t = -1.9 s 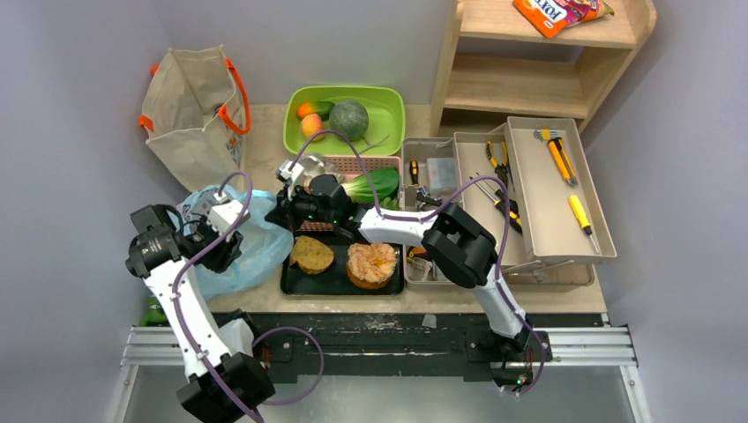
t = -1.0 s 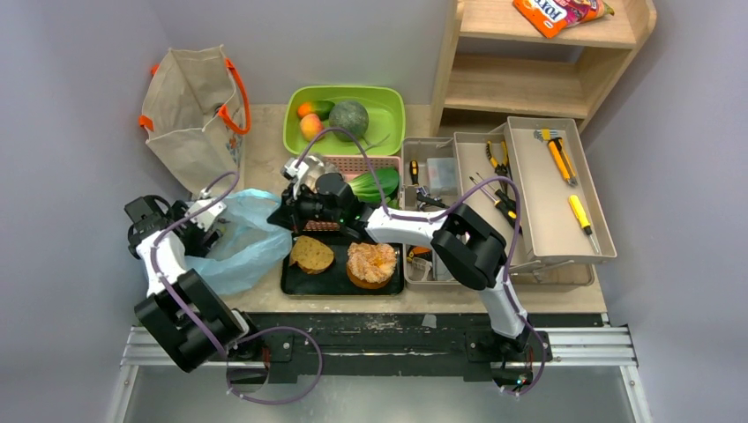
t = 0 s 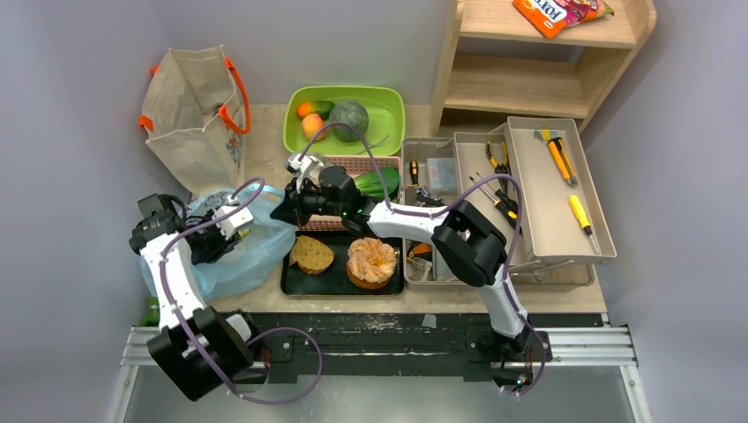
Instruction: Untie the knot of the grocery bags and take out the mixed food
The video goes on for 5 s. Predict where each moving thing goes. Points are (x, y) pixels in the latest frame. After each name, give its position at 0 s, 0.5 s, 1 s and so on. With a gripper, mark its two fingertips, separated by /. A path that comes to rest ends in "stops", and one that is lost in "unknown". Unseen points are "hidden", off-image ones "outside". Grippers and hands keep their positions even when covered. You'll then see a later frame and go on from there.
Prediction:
light blue plastic bag: (222, 243) (229, 243) (233, 243) (224, 246) (225, 245) (236, 231) (251, 210) (285, 153) (320, 113) (311, 110) (300, 132)
canvas tote bag with orange handles: (196, 119) (196, 119) (196, 119) (196, 119) (196, 119) (197, 119) (198, 119) (203, 125) (203, 198) (204, 213) (205, 213)
purple eggplant: (231, 238) (226, 200) (242, 143) (295, 147) (329, 177) (339, 187) (339, 187) hidden (339, 187) (339, 187) hidden
robot's left gripper: (228, 238)/(234, 247) (231, 197)/(240, 207) (232, 101)/(243, 109) (318, 130)/(323, 137) (304, 110)/(323, 129) (182, 111)/(214, 130) (176, 133)/(199, 145) (191, 155)/(191, 155) (190, 220)/(190, 220) (160, 172)/(197, 197) (210, 76)/(250, 114)
robot's right gripper: (271, 215)/(271, 215) (272, 216)/(272, 216) (278, 241)/(278, 241) (277, 238)/(277, 238) (280, 237)/(280, 237) (266, 196)/(266, 196) (253, 147)/(253, 147) (278, 57)/(278, 57) (303, 24)/(303, 24) (303, 12)/(303, 12) (286, 30)/(286, 30)

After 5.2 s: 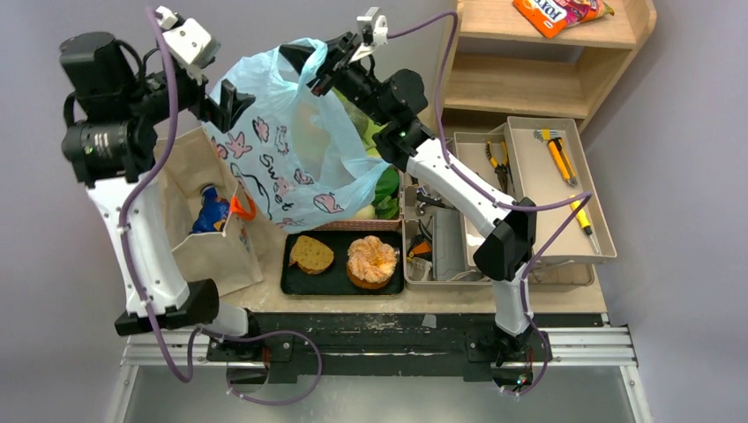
light blue plastic bag: (297, 140) (302, 152) (279, 109) (250, 74) (228, 114) (219, 120) stops
canvas tote bag with orange handles: (206, 213) (206, 213) (205, 213) (201, 213) (201, 213) (201, 213) (201, 213) (206, 216) (220, 228) (230, 243) (231, 241)
blue Doritos bag: (210, 216) (210, 216) (210, 216) (210, 216) (210, 216) (210, 216) (210, 216) (206, 219) (204, 231) (217, 247) (218, 247)
robot's left gripper: (218, 60)/(254, 96) (273, 82)/(274, 85) (246, 31)/(246, 31) outside (156, 50)/(197, 57) (131, 120)/(182, 118) (125, 232)/(170, 218) (152, 184)/(152, 184) (196, 186)/(196, 186) (208, 191)/(208, 191) (207, 187)/(207, 187)
robot's right gripper: (279, 47)/(279, 47) (266, 81)/(266, 81) (317, 55)/(340, 43) (339, 67)/(362, 59) (336, 74)/(359, 65) (296, 138)/(309, 127) (273, 157)/(284, 143) (276, 162)/(287, 148) (271, 178)/(276, 169) (243, 244)/(248, 220) (249, 235)/(256, 207)

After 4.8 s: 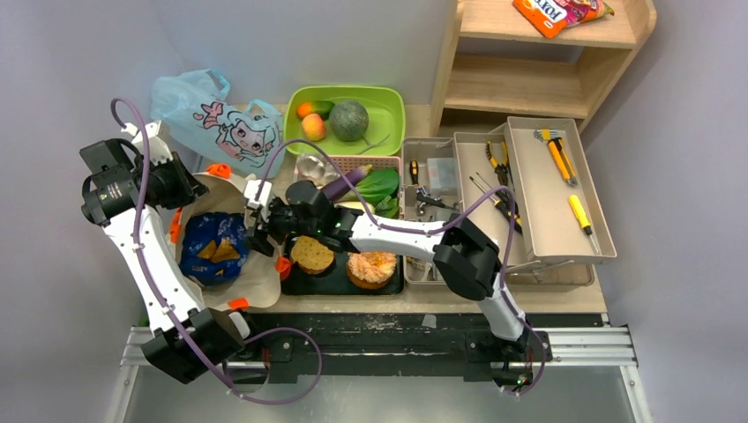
canvas tote bag with orange handles: (229, 242) (234, 241) (234, 238) (231, 235) (236, 237) (238, 239) (238, 239) (238, 239) (239, 231) (240, 226) (239, 224)
blue Doritos bag: (216, 247) (222, 248) (222, 246) (221, 241) (227, 244) (233, 245) (239, 244) (243, 241) (243, 236) (251, 212) (270, 162)
Red Bull can: hidden hidden hidden (238, 211) (251, 214) (258, 215) (259, 216) (259, 216) (257, 215) (254, 221) (254, 222)
robot's left gripper: (208, 189)/(208, 189) (207, 186)/(207, 186) (208, 185)/(208, 185) (207, 185)/(207, 185) (213, 185)/(213, 185) (221, 187)/(221, 187) (226, 189)/(226, 189) (221, 186)/(221, 186) (211, 182)/(211, 182) stops
robot's right gripper: (243, 243)/(250, 218) (223, 230)/(225, 198) (240, 260)/(245, 232) (236, 260)/(240, 231) (247, 263)/(251, 233) (220, 253)/(224, 219) (236, 254)/(236, 246) (241, 246)/(241, 246) (234, 226)/(234, 226) (253, 191)/(253, 191) (274, 134)/(274, 134)

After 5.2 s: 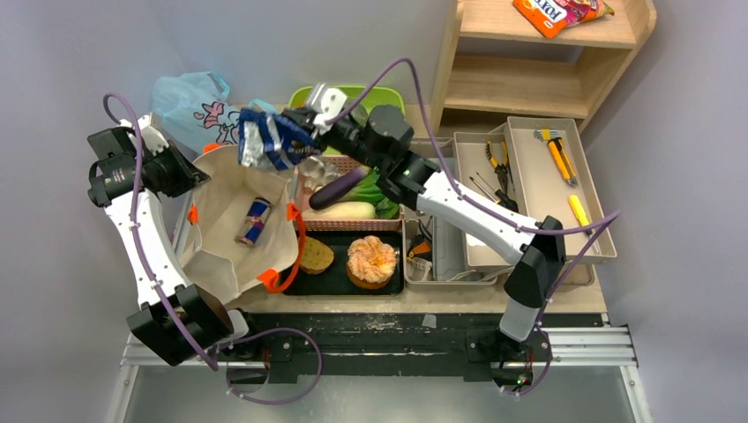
blue Doritos bag: (278, 139) (392, 22) (400, 111) (400, 112) (400, 112) (398, 108) (378, 61) (407, 60) (510, 112) (498, 115) (499, 113)
green tray of fruit: (344, 119) (344, 119) (341, 119) (341, 119) (341, 119) (340, 119) (327, 121) stops
robot's right gripper: (285, 108)/(285, 108) outside outside (368, 95)/(391, 73) (377, 133)/(397, 119) (389, 114)/(389, 114) (381, 25)/(381, 25) outside outside (467, 19)/outside (473, 134)/(503, 108)

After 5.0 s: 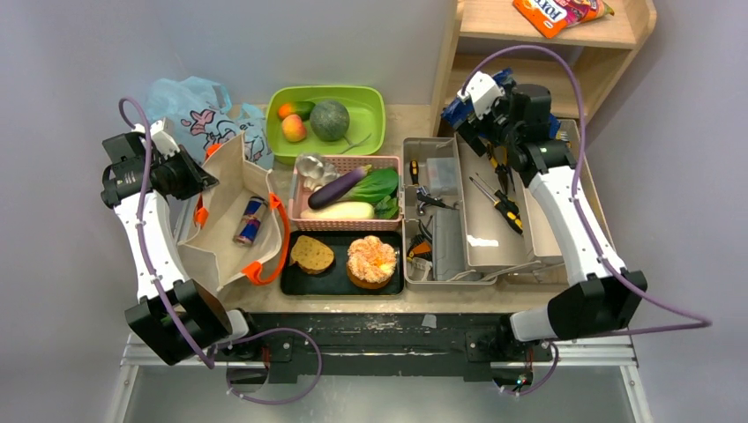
canvas tote bag with orange handles: (230, 214) (230, 214) (230, 214) (230, 213) (227, 212) (227, 211) (227, 211) (227, 212) (228, 213) (230, 214) (246, 222)
blue Doritos bag: (499, 113) (506, 111) (525, 104) (539, 119) (532, 126) (537, 98) (544, 60) hidden hidden hidden (503, 5)
robot's right gripper: (473, 131)/(503, 105) (489, 134)/(520, 112) (518, 118)/(545, 106) (534, 125)/(573, 117) (529, 142)/(567, 136) (545, 142)/(545, 142) (562, 88)/(563, 88) outside outside (471, 2)/outside (336, 134)/(345, 115)

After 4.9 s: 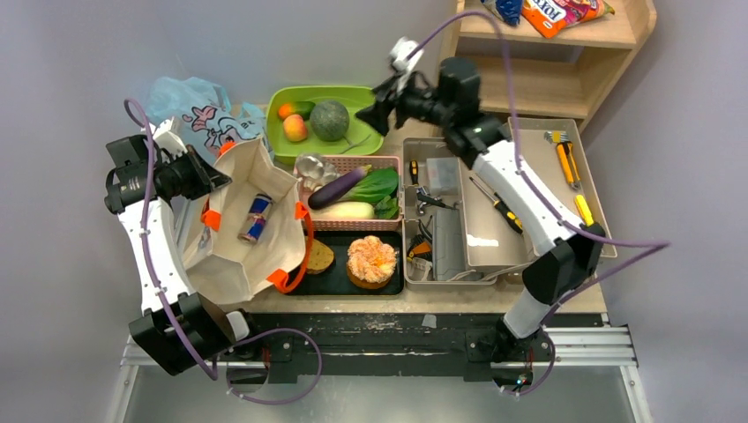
canvas tote bag with orange handles: (245, 222) (248, 226) (251, 231) (255, 234) (255, 238) (253, 239) (244, 230) (243, 227) (249, 220) (251, 218) (258, 219)
Red Bull can: (256, 219) (257, 219) (257, 215) (256, 216) hidden hidden (237, 217) (237, 215) (266, 195) (277, 194) (281, 195)
robot's left gripper: (231, 179)/(231, 179) (233, 181)/(233, 181) (238, 185)/(238, 185) (246, 188)/(246, 188) (262, 194)/(262, 194) (257, 199)/(257, 199) (220, 183)/(220, 183) (218, 179)/(218, 179) (243, 170)/(243, 170) (251, 173)/(251, 173) (251, 182)/(251, 182)
robot's right gripper: (356, 113)/(369, 94) (264, 224)/(259, 201) (267, 237)/(256, 216) (264, 238)/(248, 218) (263, 240)/(245, 225) (251, 227)/(251, 227) (253, 209)/(253, 209) (250, 180)/(250, 180) (267, 240)/(257, 210) (258, 227)/(247, 202) (270, 225)/(255, 207)

